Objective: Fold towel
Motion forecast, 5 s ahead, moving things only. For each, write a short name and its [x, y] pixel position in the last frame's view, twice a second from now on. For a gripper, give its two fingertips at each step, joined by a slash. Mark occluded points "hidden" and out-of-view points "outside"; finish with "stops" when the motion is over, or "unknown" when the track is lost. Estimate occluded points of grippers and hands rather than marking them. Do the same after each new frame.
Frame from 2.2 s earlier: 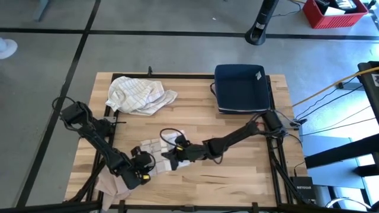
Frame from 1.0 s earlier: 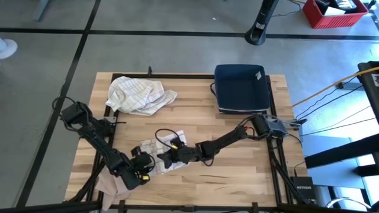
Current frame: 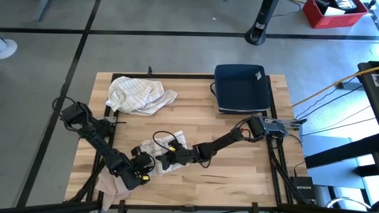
robot's left gripper: [151, 162]/[153, 166] [145, 169]/[146, 173] [145, 163]/[146, 168] [148, 159]/[150, 164] [140, 146]/[145, 150] [142, 150]/[148, 154] [146, 152]/[149, 154] [148, 150]/[149, 151] [146, 144]/[146, 144] stops
robot's right gripper: [155, 156]/[156, 156] [151, 159]/[153, 156] [152, 156]/[155, 153] [153, 164]/[154, 157] [186, 153]/[187, 145] [194, 151]/[196, 144] [193, 151]/[195, 144] [193, 153]/[194, 146] [194, 171]/[192, 163] [182, 176]/[180, 168] [178, 171]/[178, 163]

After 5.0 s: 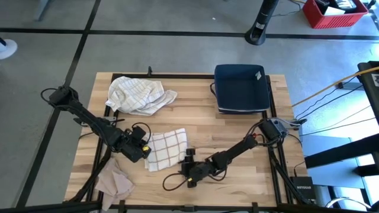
folded brown-checked white towel: [166, 150] [166, 149] [164, 146] [162, 143] [161, 142] [161, 142] [163, 141] [162, 140] [167, 144] [171, 148] [172, 149]
robot's left gripper: [147, 143]/[147, 143] [148, 143]/[148, 143] [144, 137]/[144, 137] [142, 133]/[142, 133] [146, 136]/[146, 136] [148, 137]/[148, 138] [144, 135]/[144, 135] [142, 133]/[142, 133] [137, 135]/[141, 139] [158, 146]/[160, 151] [155, 150]/[157, 155]
robot's right gripper: [178, 171]/[178, 163] [181, 167]/[181, 159] [182, 168]/[182, 161] [182, 168]/[182, 161] [173, 163]/[175, 156] [171, 158]/[174, 152] [180, 159]/[182, 152] [180, 160]/[182, 153] [182, 163]/[184, 156] [181, 161]/[182, 153] [191, 159]/[192, 151]

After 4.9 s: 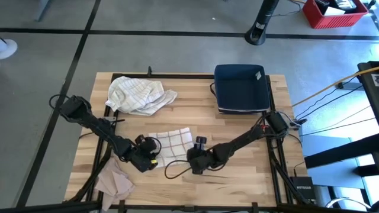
folded brown-checked white towel: [172, 148] [173, 152] [180, 155] [195, 157] [202, 157] [209, 154] [221, 149] [236, 145] [244, 143] stops
robot's left gripper: [154, 150]/[156, 154] [161, 155]/[162, 160] [158, 139]/[161, 143] [159, 137]/[161, 142] [160, 135]/[162, 140] [160, 135]/[162, 140] [160, 136]/[162, 140] [160, 136]/[162, 141] [160, 136]/[162, 141] [161, 135]/[163, 140] [171, 108]/[174, 112]
robot's right gripper: [191, 158]/[192, 151] [181, 164]/[183, 156] [176, 158]/[178, 150] [207, 152]/[205, 144] [195, 158]/[199, 152] [231, 147]/[230, 140] [209, 157]/[211, 150] [227, 155]/[229, 148] [230, 153]/[231, 146] [192, 166]/[192, 158] [199, 161]/[199, 153]

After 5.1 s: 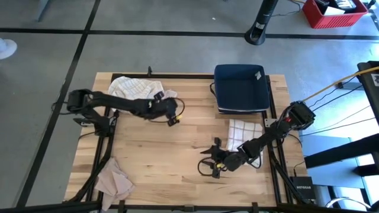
white towel with thin stripes: [139, 96] [138, 96] [149, 107] [179, 132] [187, 147] [185, 152] [184, 153] [184, 153] [183, 143] [181, 126] [180, 125]
robot's left gripper: [173, 104]/[176, 109] [172, 98]/[174, 101] [181, 108]/[181, 108] [165, 112]/[165, 112] [163, 124]/[163, 124] [159, 135]/[159, 135] [156, 143]/[156, 144] [156, 144]/[156, 144] [155, 143]/[155, 143] [146, 110]/[146, 110] [145, 117]/[145, 117]
robot's right gripper: [200, 161]/[200, 153] [200, 163]/[201, 155] [200, 163]/[200, 155] [199, 163]/[200, 155] [199, 161]/[200, 154] [204, 160]/[205, 152] [207, 153]/[209, 144] [205, 153]/[205, 148] [205, 148]/[205, 147] [211, 127]/[211, 126] [205, 133]/[205, 133]

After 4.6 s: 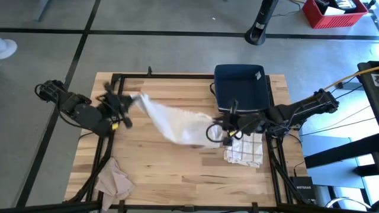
white towel with thin stripes: [181, 123] [179, 126] [178, 131] [178, 132] [180, 133] [180, 132] [183, 126] [179, 113] [170, 108] [174, 119] [175, 129]
robot's left gripper: [139, 95]/[139, 95] [147, 130]/[147, 131] [145, 146]/[145, 147] [144, 146]/[144, 147] [145, 146]/[145, 147] [146, 148]/[146, 148] [146, 130]/[146, 130] [126, 87]/[126, 87] [120, 81]/[120, 81] [133, 110]/[133, 110] [149, 148]/[149, 148]
robot's right gripper: [211, 121]/[211, 121] [204, 141]/[204, 141] [207, 152]/[206, 146] [205, 163]/[203, 155] [204, 167]/[203, 160] [204, 161]/[204, 160] [212, 131]/[212, 130] [228, 95]/[228, 95] [227, 82]/[228, 82] [222, 101]/[222, 100] [216, 133]/[216, 133]

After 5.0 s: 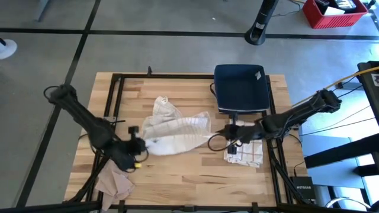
white towel with thin stripes: [175, 129] [175, 132] [174, 133] [174, 133] [174, 133] [174, 133] [174, 133] [174, 133] [174, 133] [173, 128] [173, 113]
robot's left gripper: [149, 147]/[149, 147] [147, 154]/[147, 157] [140, 144]/[144, 148] [136, 141]/[140, 143] [138, 146]/[141, 147] [139, 148]/[143, 149] [146, 149]/[149, 150] [147, 150]/[149, 153] [148, 147]/[149, 148] [149, 138]/[149, 138] [130, 87]/[130, 87]
robot's right gripper: [216, 133]/[216, 133] [213, 138]/[213, 138] [213, 138]/[213, 138] [213, 139]/[213, 138] [213, 138]/[213, 138] [213, 138]/[213, 137] [212, 137]/[213, 137] [211, 138]/[211, 137] [211, 138]/[211, 137] [214, 130]/[214, 129] [219, 92]/[219, 91]

